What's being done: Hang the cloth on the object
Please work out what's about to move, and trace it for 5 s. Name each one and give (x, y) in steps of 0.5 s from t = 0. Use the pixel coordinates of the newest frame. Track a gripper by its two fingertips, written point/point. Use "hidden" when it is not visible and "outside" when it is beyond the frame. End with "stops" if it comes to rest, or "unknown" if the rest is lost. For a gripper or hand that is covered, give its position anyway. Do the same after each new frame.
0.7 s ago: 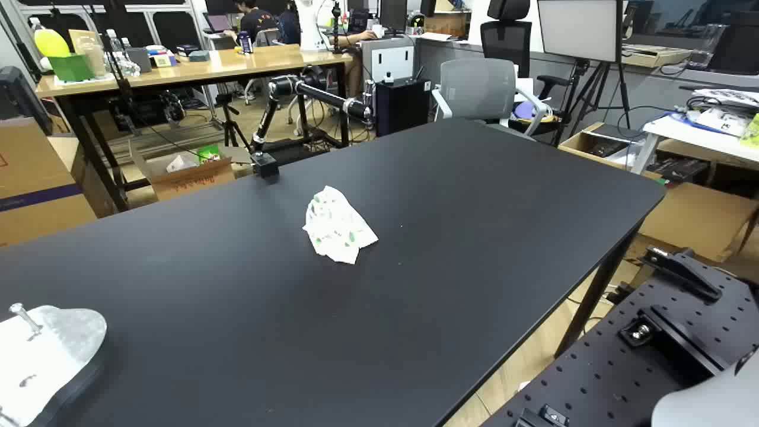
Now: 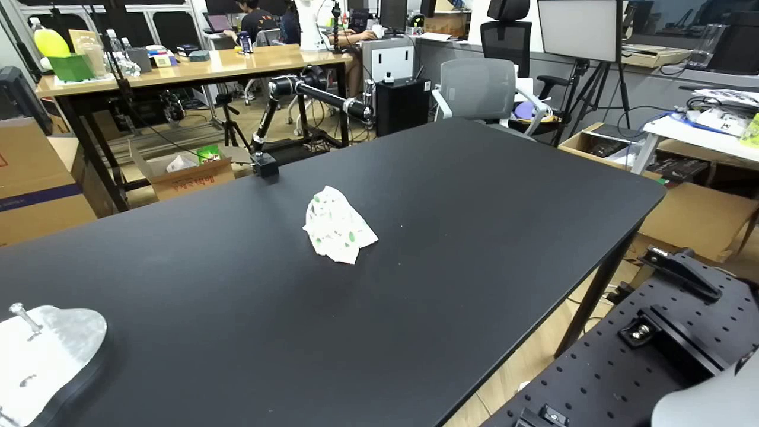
white cloth with green leaf print: (339, 225) (339, 225) (339, 225) (339, 225) (339, 225) (339, 225) (339, 225) (346, 182) (336, 106) (338, 44) (357, 66)
gripper: (490, 17)/(430, 15) (480, 24)/(422, 26) (432, 98)/(385, 112) (392, 168)/(351, 187) (350, 186)/(315, 210) (339, 196)/(316, 213) (328, 194)/(322, 198) (332, 144)/(330, 145) (326, 55)/(323, 56) outside (352, 26)/(350, 27)

